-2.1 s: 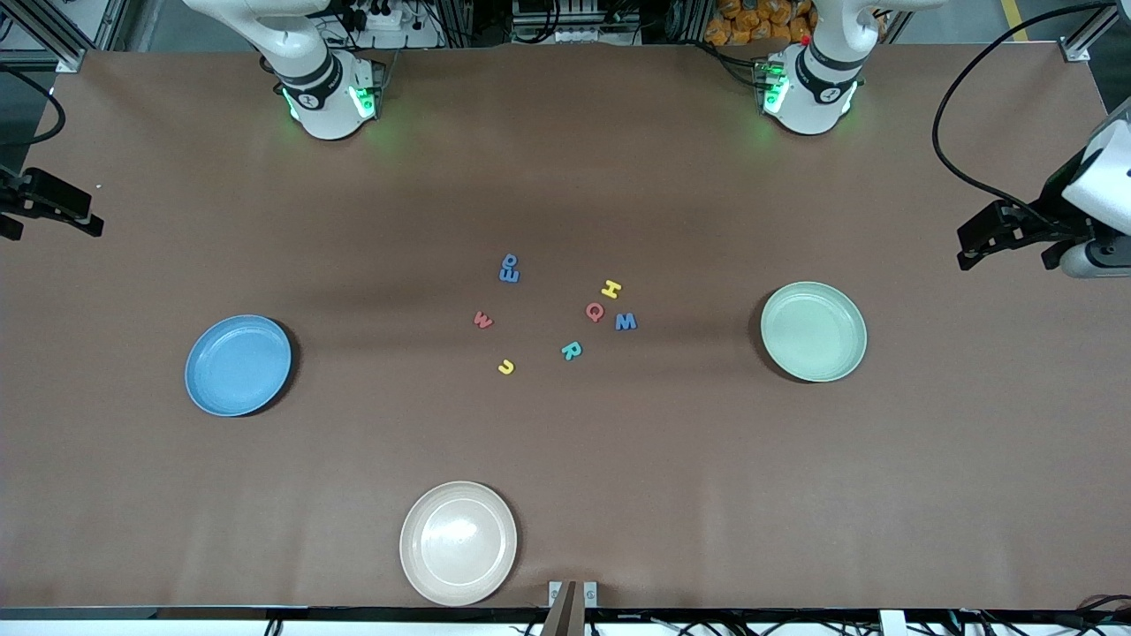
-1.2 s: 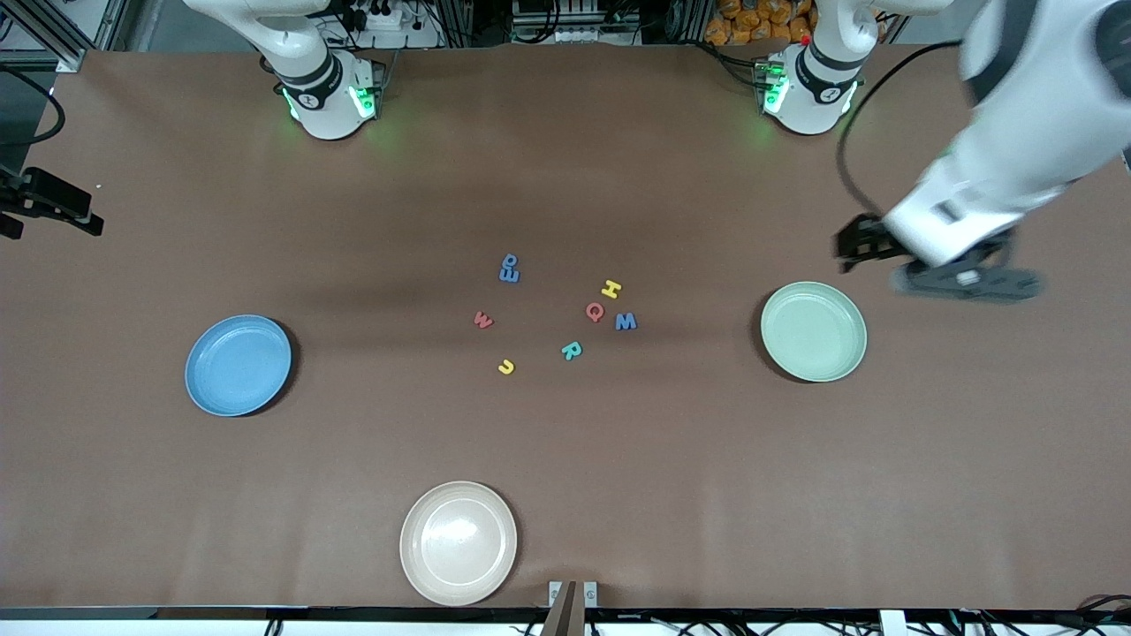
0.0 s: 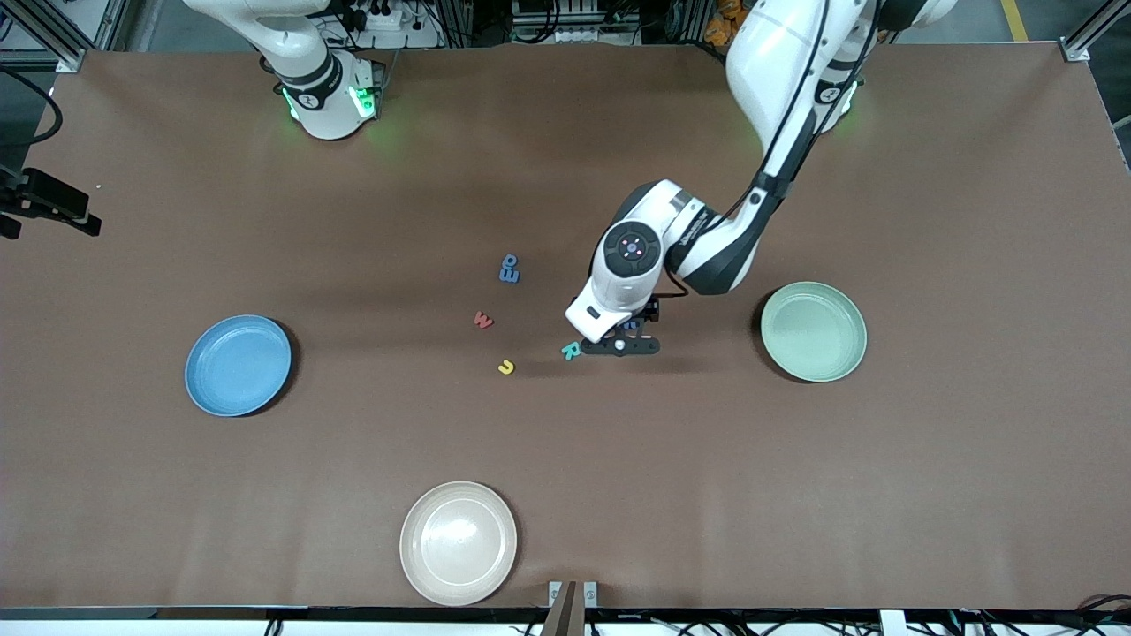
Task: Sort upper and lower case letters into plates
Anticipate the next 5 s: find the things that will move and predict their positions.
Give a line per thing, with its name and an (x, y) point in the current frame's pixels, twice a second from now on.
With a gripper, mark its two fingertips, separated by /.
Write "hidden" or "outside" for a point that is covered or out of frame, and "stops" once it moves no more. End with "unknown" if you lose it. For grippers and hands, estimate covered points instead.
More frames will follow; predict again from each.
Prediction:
robot's left gripper: (587, 322)/(635, 322) (595, 323)/(640, 318) (601, 322)/(644, 317) (607, 324)/(634, 321) (611, 325)/(632, 323) (617, 329)/(637, 327) (705, 334)/(728, 335) (764, 323)/(786, 326) (789, 308)/(815, 313) (742, 309)/(780, 312) (642, 310)/(674, 299)
robot's right gripper: (25, 233)/(99, 230) (39, 238)/(112, 234) (143, 294)/(207, 284) (268, 332)/(324, 315) (361, 343)/(408, 320) (373, 340)/(420, 317) (372, 339)/(419, 317) (373, 343)/(420, 320) (384, 345)/(430, 321) (422, 337)/(464, 311) (461, 335)/(497, 307)

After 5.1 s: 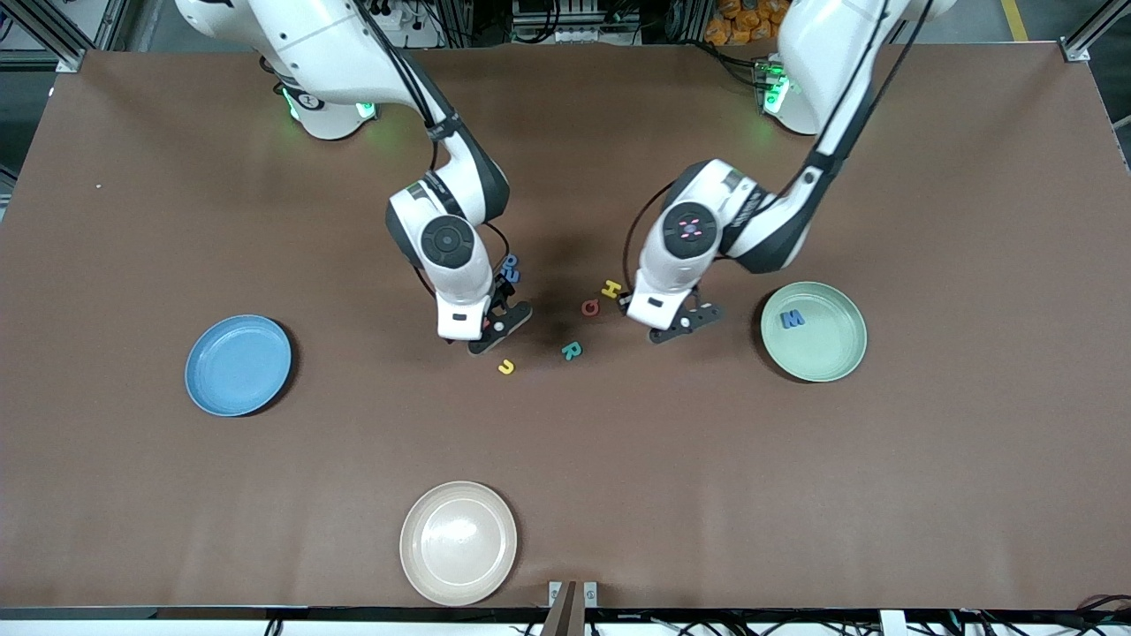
robot's left gripper: (634, 311)/(665, 298) (603, 321)/(621, 296) (598, 310)/(609, 285) (602, 300)/(614, 271) (607, 300)/(619, 271) (608, 296)/(616, 278) (611, 294)/(617, 281) (679, 296)/(690, 284) (797, 299)/(812, 291) (825, 312)/(844, 308) (745, 321)/(790, 312)
robot's right gripper: (463, 335)/(499, 306) (463, 334)/(496, 306) (468, 332)/(492, 311) (473, 332)/(485, 322) (431, 371)/(443, 363) (311, 385)/(325, 379) (215, 383)/(229, 378) (215, 388)/(256, 372) (292, 386)/(338, 364) (377, 340)/(425, 331) (406, 327)/(454, 318)

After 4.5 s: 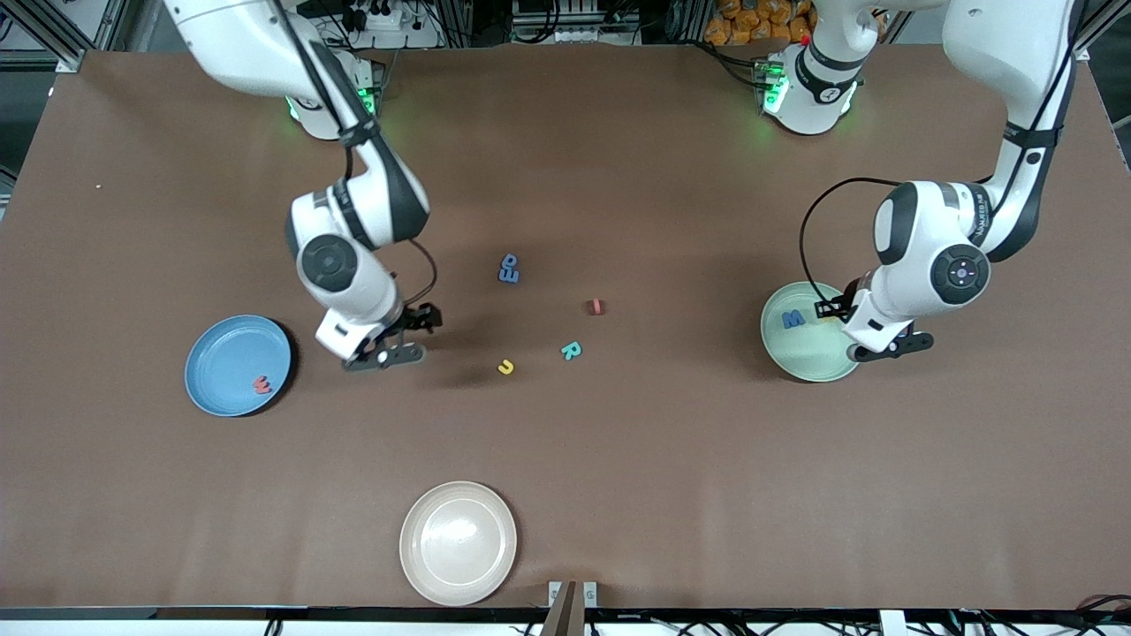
robot's left gripper: (823, 313)/(844, 308) (738, 321)/(783, 313) (610, 322)/(657, 319) (583, 323)/(628, 320) (579, 315)/(615, 305) (570, 305)/(604, 296) (580, 305)/(596, 301) (586, 304)/(591, 303) (636, 326)/(641, 325) (757, 332)/(762, 333) (788, 298)/(795, 298)
robot's right gripper: (380, 337)/(428, 329) (407, 330)/(455, 319) (430, 369)/(473, 344) (441, 385)/(481, 358) (414, 388)/(455, 363) (411, 390)/(453, 365) (415, 394)/(458, 368) (416, 395)/(458, 369) (432, 391)/(473, 364) (472, 380)/(507, 349) (485, 377)/(518, 346)

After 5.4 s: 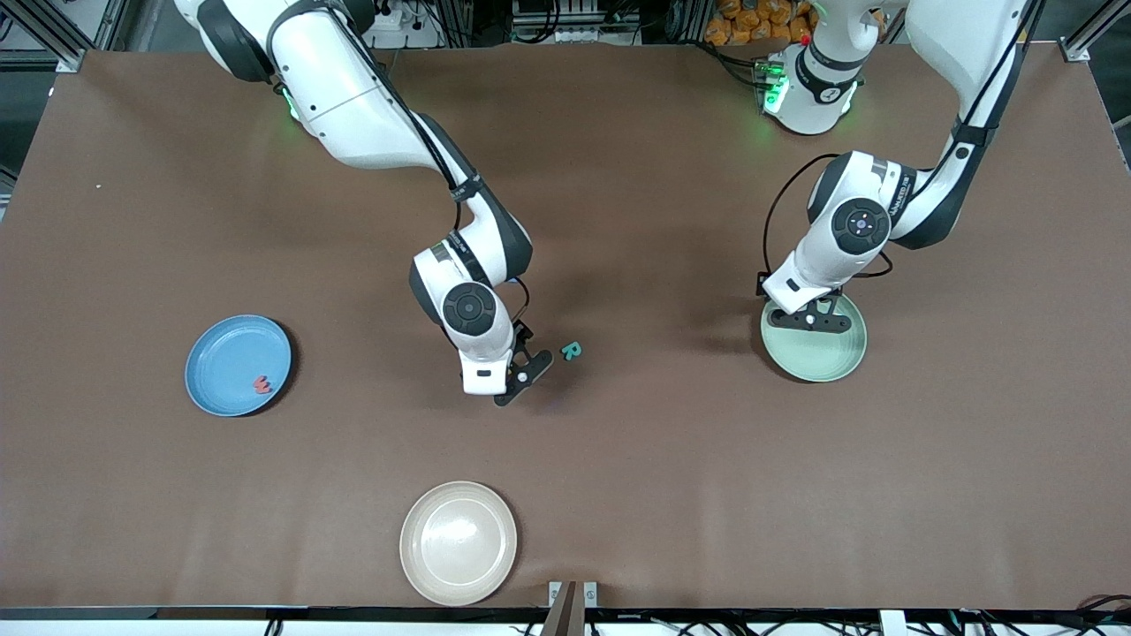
robot's left gripper: (768, 298)/(800, 301) (690, 312)/(737, 311) (631, 353)/(677, 350) (599, 363)/(643, 366) (556, 339)/(597, 358) (555, 332)/(590, 356) (557, 335)/(583, 355) (562, 341)/(582, 356) (563, 346)/(581, 359) (558, 354)/(575, 368) (558, 354)/(576, 368)
robot's right gripper: (485, 379)/(518, 348) (498, 379)/(513, 365) (497, 381)/(507, 372) (381, 406)/(394, 399) (229, 368)/(242, 366) (197, 358)/(226, 354) (263, 355)/(311, 352) (326, 335)/(374, 332) (358, 313)/(406, 311) stops

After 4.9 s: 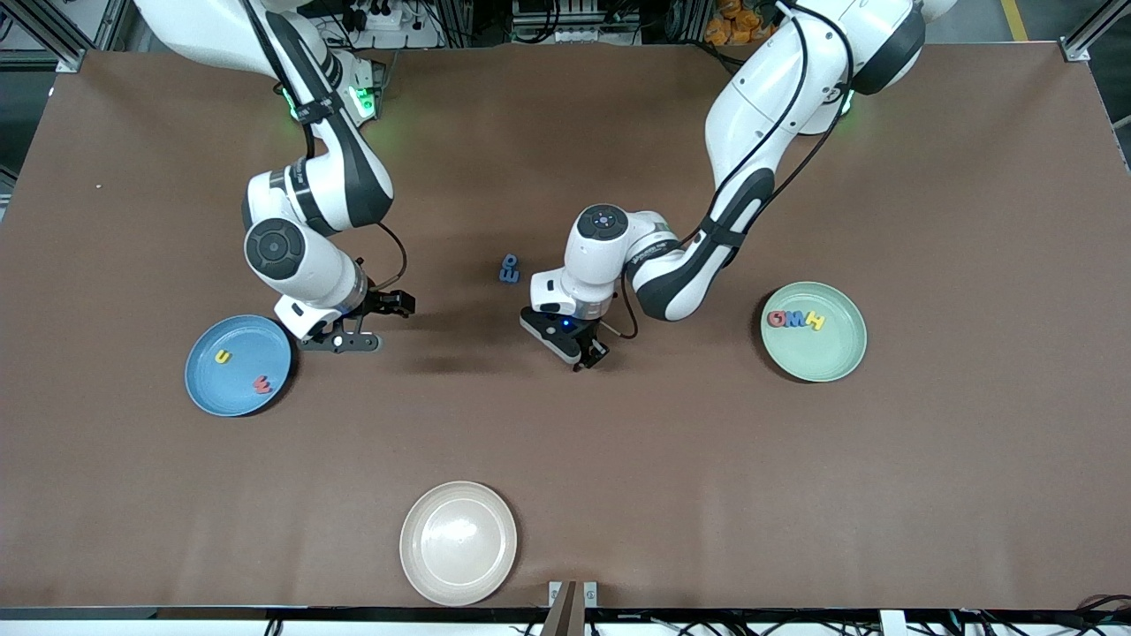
teal uppercase R: hidden hidden hidden hidden (571, 353) hidden hidden hidden hidden hidden (825, 355)
robot's left gripper: (558, 354)/(576, 368) (558, 354)/(576, 367) (560, 349)/(577, 363) (564, 349)/(576, 358) (565, 350)/(576, 358) (575, 345)/(587, 352) (642, 353)/(654, 361) (772, 355)/(785, 363) (822, 345)/(840, 356) (830, 339)/(881, 367) (889, 365)/(959, 379)
robot's right gripper: (356, 312)/(404, 312) (358, 312)/(405, 312) (359, 311)/(407, 311) (361, 310)/(409, 310) (372, 307)/(420, 306) (411, 292)/(458, 293) (456, 280)/(501, 280) (479, 273)/(522, 274) (485, 274)/(527, 274) (486, 273)/(528, 275) (503, 275)/(522, 276)

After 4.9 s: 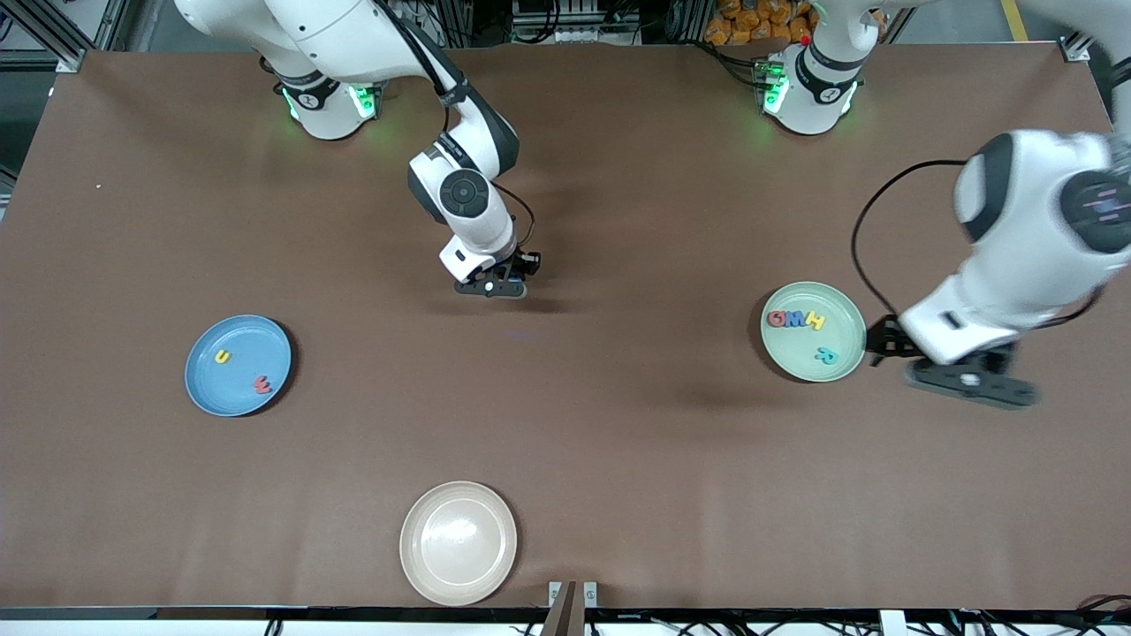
robot's left gripper: (876, 363)/(944, 379) (962, 361)/(1042, 369) (951, 327)/(1026, 333) (952, 281)/(1023, 284) (932, 256)/(1004, 262) (935, 232)/(1008, 238) (921, 228)/(992, 236) (959, 235)/(1039, 240) (948, 245)/(1027, 251) (937, 245)/(1016, 253) (938, 245)/(1018, 254)
robot's right gripper: (503, 275)/(523, 275) (470, 305)/(489, 306) (298, 348)/(319, 348) (248, 351)/(276, 349) (292, 346)/(341, 340) (421, 296)/(467, 303) (477, 259)/(518, 274) (489, 254)/(527, 270) (487, 253)/(524, 269) (504, 261)/(517, 266) (499, 290)/(510, 294)

